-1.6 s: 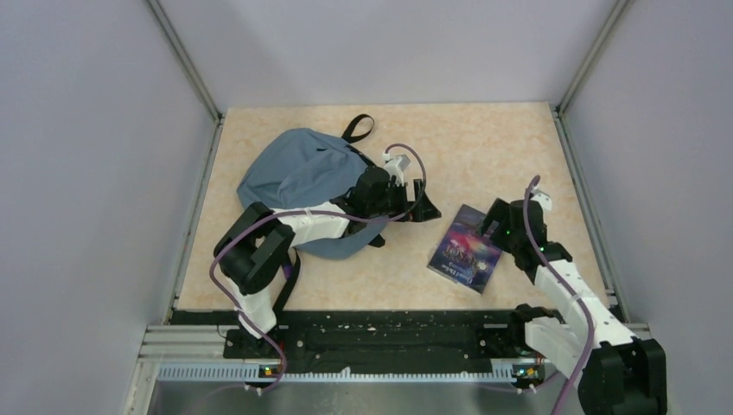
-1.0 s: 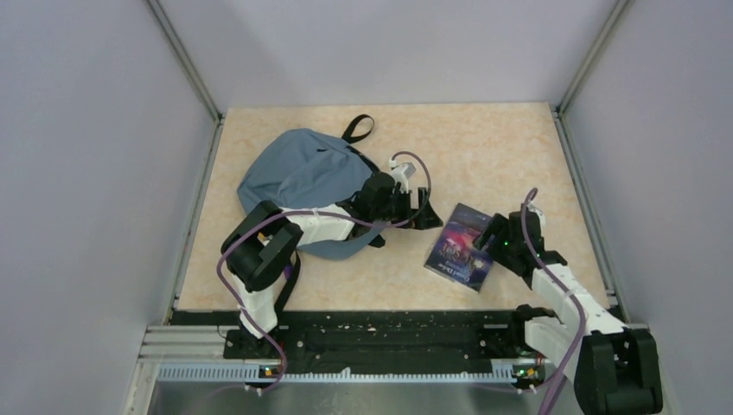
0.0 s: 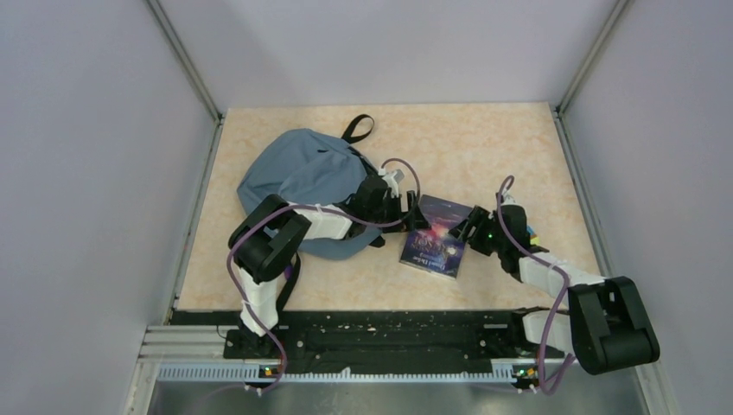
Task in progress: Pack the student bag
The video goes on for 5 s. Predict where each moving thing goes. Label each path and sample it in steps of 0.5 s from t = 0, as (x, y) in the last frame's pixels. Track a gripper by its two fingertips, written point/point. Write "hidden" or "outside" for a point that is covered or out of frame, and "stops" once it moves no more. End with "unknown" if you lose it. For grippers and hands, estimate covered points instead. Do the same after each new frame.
purple book: (436, 235) (428, 228) (420, 221) (407, 215) (386, 215) (376, 217) (373, 218) (371, 220) (371, 220) (371, 210) (371, 196)
robot's left gripper: (411, 230)/(431, 227) (413, 228)/(424, 225) (417, 216)/(428, 214) (387, 210)/(402, 208) (360, 208)/(382, 206) (353, 208)/(376, 204) (348, 206)/(372, 202) (346, 210)/(370, 205) (342, 213)/(367, 207) (361, 209)/(366, 208) (358, 195)/(362, 194)
robot's right gripper: (449, 232)/(464, 240) (448, 231)/(462, 238) (444, 221)/(457, 229) (410, 207)/(421, 213) (387, 208)/(398, 214) (384, 211)/(395, 217) (381, 215)/(392, 220) (381, 215)/(392, 220) (380, 215)/(391, 220) (384, 214)/(396, 219) (418, 196)/(438, 197)

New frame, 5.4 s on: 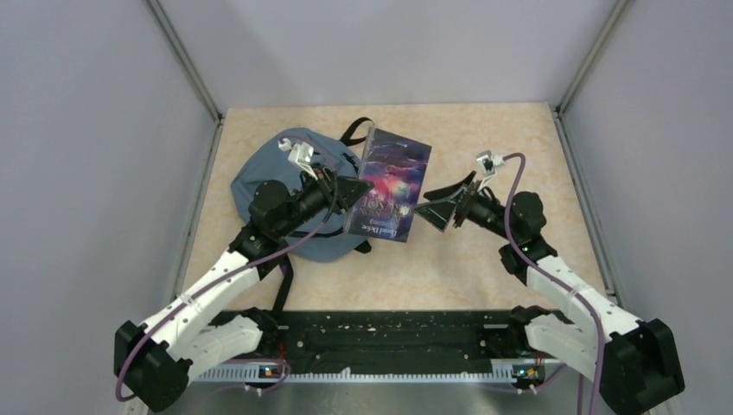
purple book: (388, 185) (401, 192) (403, 195) (430, 198) (447, 201) (447, 201) (426, 214) (391, 235) (374, 235) (360, 214) (353, 200)
robot's left gripper: (369, 181)/(372, 181) (378, 187)/(379, 188) (371, 187)/(380, 196) (329, 216)/(351, 233) (315, 219)/(336, 240) (315, 224)/(321, 230) (313, 210)/(313, 210) (312, 186)/(312, 186) (318, 187)/(318, 187) (325, 197)/(325, 197) (331, 200)/(331, 200)
robot's right gripper: (413, 206)/(423, 194) (413, 210)/(412, 199) (414, 203)/(414, 201) (448, 202)/(452, 202) (450, 206)/(454, 206) (451, 206)/(454, 206) (443, 209)/(446, 209) (399, 238)/(401, 239) (382, 235)/(383, 236) (372, 211)/(373, 214) (356, 199)/(358, 202)

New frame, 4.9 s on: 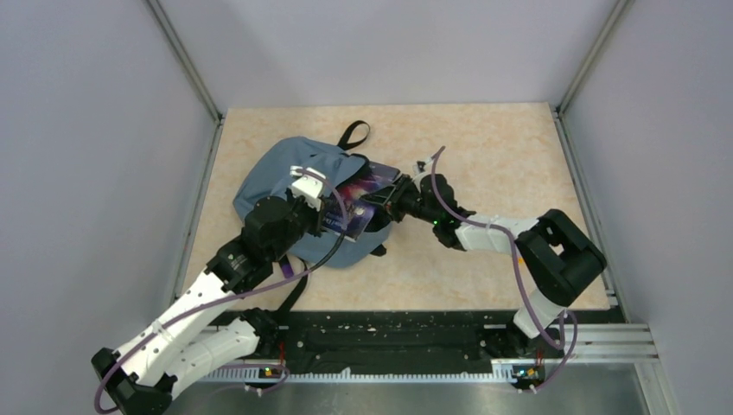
purple book: (355, 199) (336, 206) (320, 204) hidden hidden hidden hidden hidden hidden hidden hidden
blue-grey backpack: (309, 202) (305, 204) (305, 204) (305, 204) (306, 204) (308, 204) (308, 204) (325, 205) (357, 207) stops
robot's left gripper: (330, 200)/(330, 200) (329, 198)/(329, 198) (333, 200)/(333, 200) (337, 201)/(337, 201) (338, 197)/(355, 208) (314, 198)/(338, 200) (292, 212)/(318, 209) (291, 220)/(317, 218) (330, 225)/(349, 229) (347, 241)/(363, 248) (348, 243)/(358, 246)
robot's right gripper: (361, 199)/(362, 202) (341, 209)/(343, 211) (327, 201)/(329, 203) (324, 197)/(332, 201) (359, 198)/(376, 201) (380, 212)/(401, 214) (368, 206)/(386, 208) (391, 200)/(391, 200) (434, 188)/(434, 188) stops

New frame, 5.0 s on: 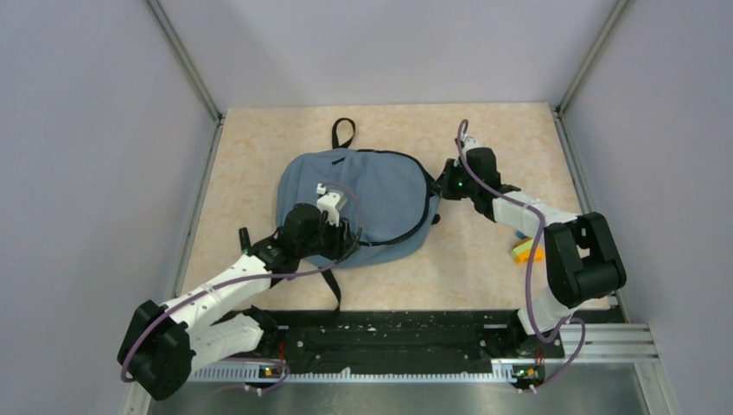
robot's left gripper: (349, 243)/(359, 246) (359, 243)/(359, 243) (381, 247)/(381, 247) (424, 236)/(424, 236) (432, 223)/(432, 223) (418, 225)/(418, 225) (418, 226)/(418, 226) (415, 226)/(415, 226) (415, 226)/(415, 226) (414, 223)/(414, 223) (350, 207)/(375, 206)
robot's right gripper: (431, 188)/(432, 188) (431, 188)/(431, 188) (433, 188)/(433, 188) (429, 193)/(429, 193) (434, 188)/(453, 191) (439, 213)/(458, 204) (418, 237)/(429, 220) (415, 235)/(425, 220) (408, 232)/(417, 219) (412, 220)/(413, 220) (418, 218)/(418, 218)

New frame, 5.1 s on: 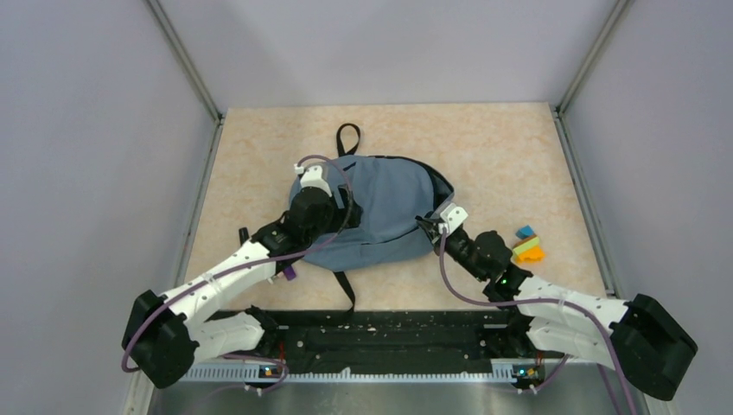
robot's left gripper: (335, 213)/(362, 209) (358, 217)/(358, 217) (348, 213)/(348, 213) (330, 211)/(351, 213) (370, 213)/(389, 227) (377, 210)/(397, 226) (378, 202)/(398, 220) (417, 227)/(432, 248) (425, 230)/(439, 252) (428, 232)/(437, 246) (430, 234)/(437, 244)
robot's right gripper: (418, 218)/(419, 218) (423, 217)/(423, 217) (453, 194)/(453, 194) (444, 189)/(452, 186) (434, 222)/(450, 216) (438, 238)/(454, 233) (449, 236)/(466, 238) (449, 238)/(461, 245) (444, 238)/(454, 245) (446, 238)/(452, 241) (445, 232)/(453, 235)

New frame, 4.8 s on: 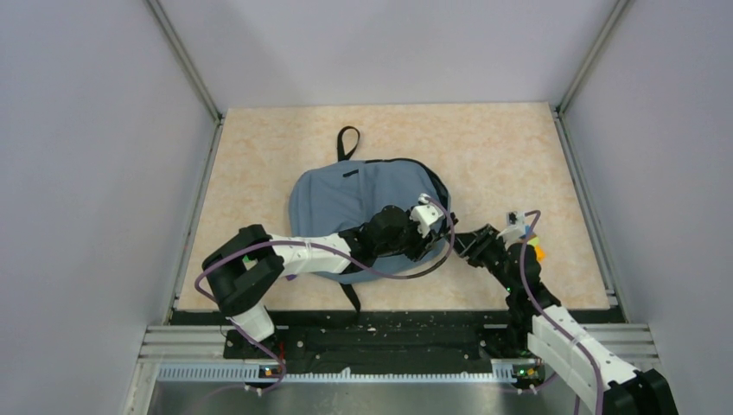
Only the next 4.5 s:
robot's left gripper: (428, 233)/(437, 245) (430, 235)/(436, 244) (431, 236)/(435, 242) (432, 239)/(432, 239) (431, 240)/(431, 240) (431, 240)/(431, 240) (431, 240)/(431, 240) (431, 240)/(431, 240) (423, 251)/(423, 251) (416, 252)/(416, 252)
robot's right gripper: (446, 235)/(453, 238) (445, 228)/(453, 231) (451, 224)/(452, 224) (454, 220)/(454, 220) (453, 210)/(462, 213) (445, 214)/(458, 216) (447, 214)/(452, 214) (451, 207)/(452, 207) (461, 182)/(461, 182) (424, 196)/(435, 192)

